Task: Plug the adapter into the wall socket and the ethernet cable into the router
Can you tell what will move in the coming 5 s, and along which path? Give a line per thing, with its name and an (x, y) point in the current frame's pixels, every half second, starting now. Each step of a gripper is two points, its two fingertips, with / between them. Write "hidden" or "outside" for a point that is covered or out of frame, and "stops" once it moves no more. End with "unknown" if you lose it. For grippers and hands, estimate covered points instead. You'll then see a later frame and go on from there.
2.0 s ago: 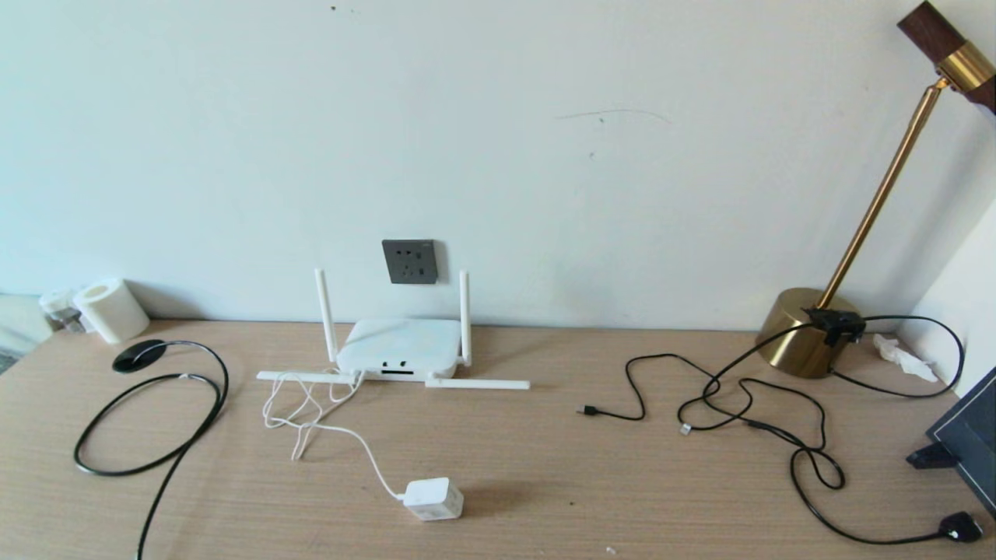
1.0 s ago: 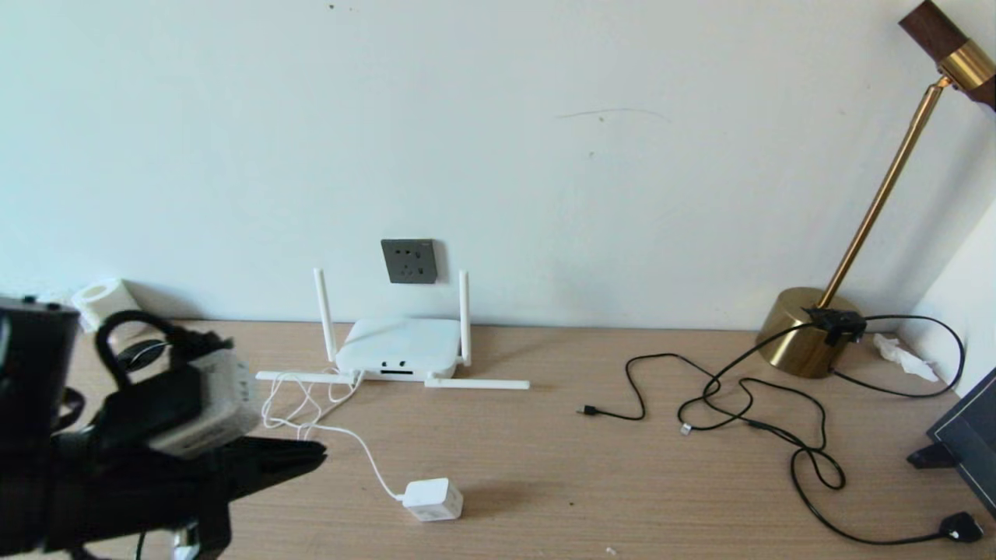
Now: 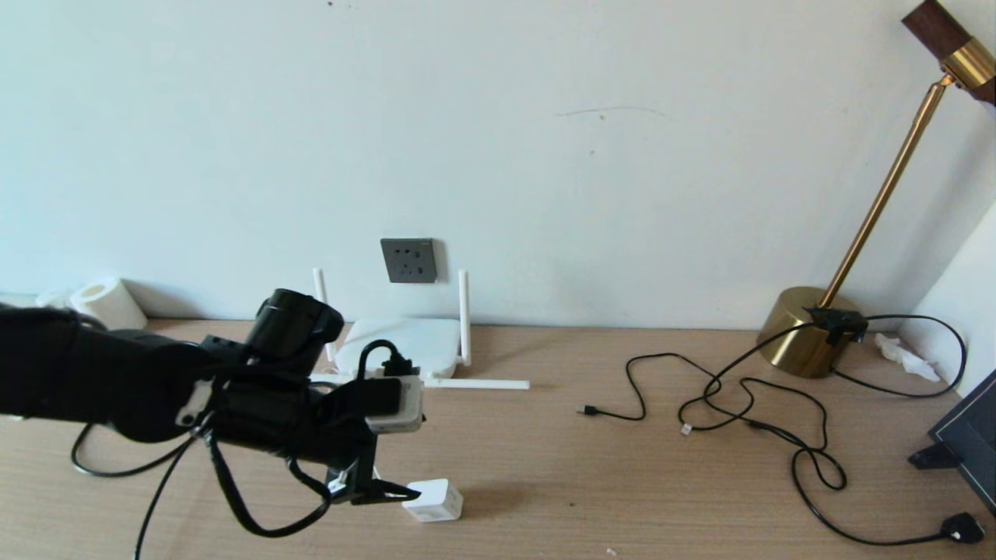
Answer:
white power adapter: (433, 499) (433, 499) (433, 499) (433, 499) (433, 499) (433, 499) (433, 498) (436, 489) (428, 432) (388, 383) (353, 373)
black gripper: (420, 495)/(417, 490) (417, 541)/(410, 465) (428, 543)/(423, 462) (431, 549)/(429, 467) (434, 551)/(432, 470) (439, 552)/(436, 472) (442, 538)/(439, 478) (446, 515)/(443, 471) (444, 447)/(440, 417) (408, 384)/(397, 369) (374, 364)/(352, 357)

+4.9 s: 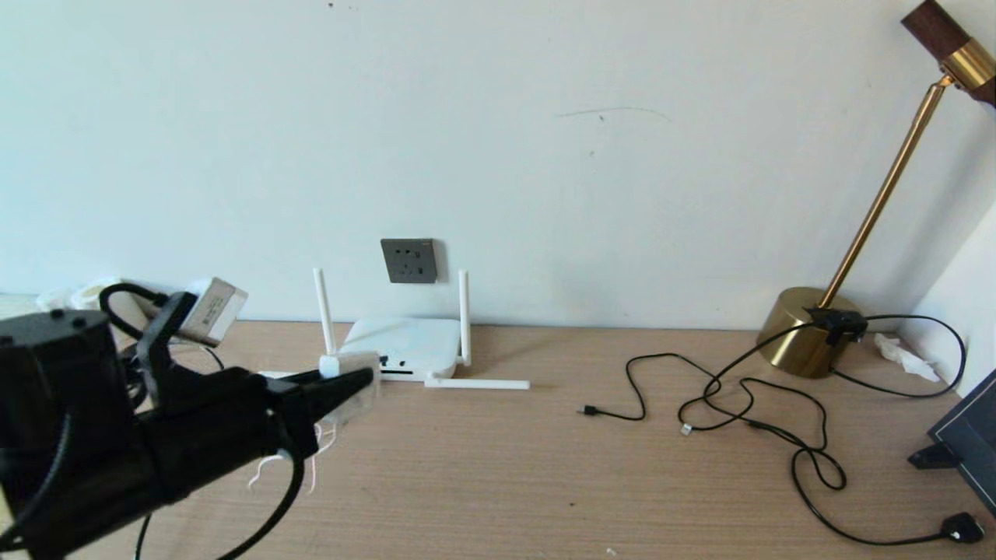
white power adapter: (350, 384) (361, 341) (379, 314) (387, 294) (388, 283) (391, 278) stops
black gripper: (372, 375)/(350, 367) (378, 333)/(355, 331) (395, 309)/(373, 307) (402, 290)/(380, 289) (403, 279)/(382, 278) (406, 275)/(384, 274) stops

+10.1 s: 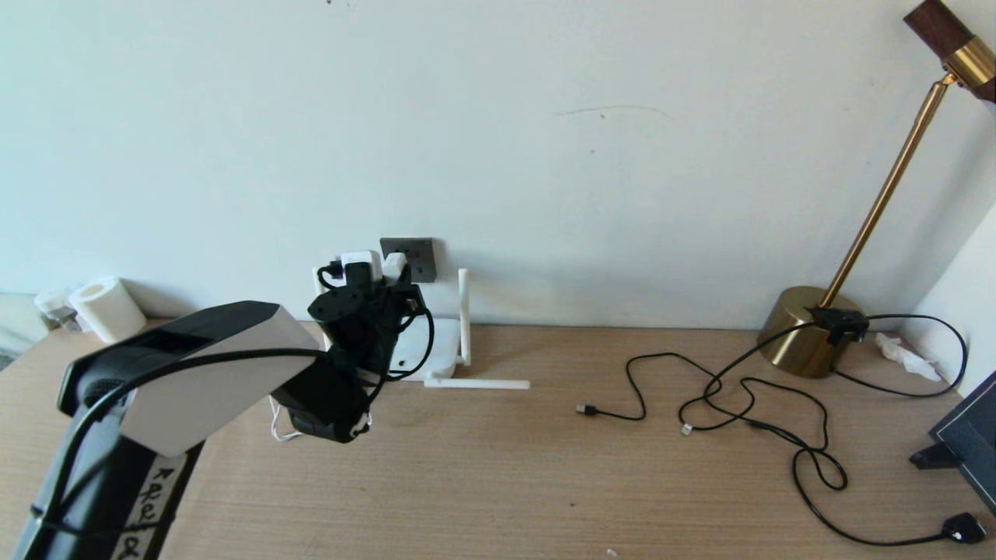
white power adapter: (394, 268) (394, 262) (395, 265) (401, 266) (397, 266) (395, 264) (385, 250) (370, 238) (359, 233) stops
black gripper: (409, 264)/(388, 263) (409, 258)/(388, 257) (410, 262)/(389, 260) (417, 264)/(395, 261) (413, 263)/(391, 261) (411, 261)/(389, 259) (402, 247)/(377, 245) (389, 231)/(360, 232) (378, 226)/(349, 228) (373, 227)/(343, 230) (372, 232)/(341, 234)

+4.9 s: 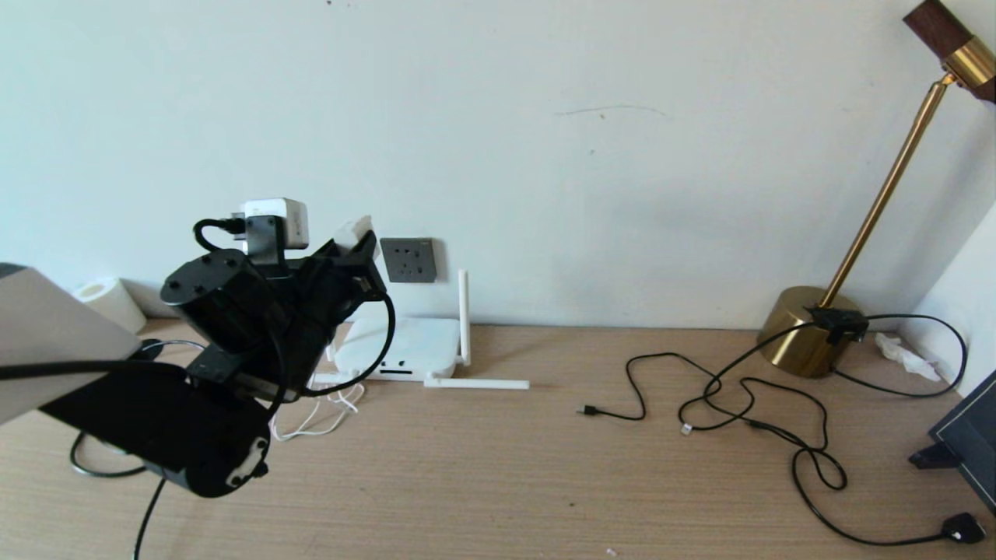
white power adapter: (353, 238) (353, 241) (355, 243) (355, 246) (355, 249) (355, 249) (356, 251) (357, 252) (359, 255) (365, 268) (370, 260)
black gripper: (372, 232)/(341, 233) (372, 233)/(341, 235) (373, 235)/(342, 238) (374, 238)/(342, 241) (375, 241)/(342, 244) (375, 241)/(343, 245) (377, 243)/(344, 246) (377, 244)/(345, 248) (379, 248)/(346, 251) (383, 262)/(353, 263) (387, 255)/(359, 255)

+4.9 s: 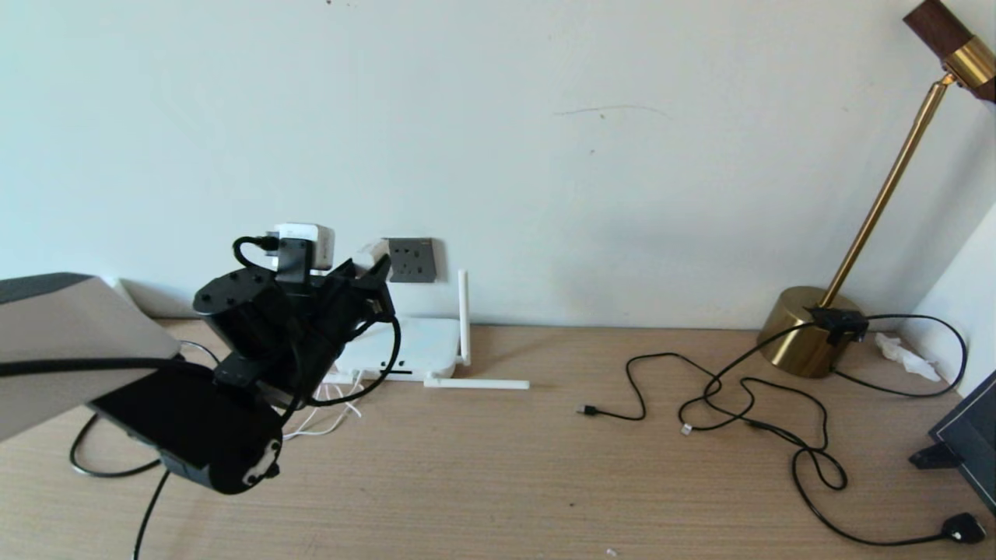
white power adapter: (370, 260) (365, 261) (358, 283) (355, 286) (353, 292) (337, 296) (310, 302) (305, 315) (295, 334) (275, 351) (288, 366)
black gripper: (388, 255)/(359, 255) (384, 255)/(353, 255) (377, 277)/(347, 278) (374, 279)/(345, 280) (372, 288)/(342, 288) (356, 290)/(323, 291) (331, 296)/(296, 298) (327, 309)/(292, 310) (317, 326)/(281, 328) (299, 343)/(261, 346) (312, 360)/(274, 360)

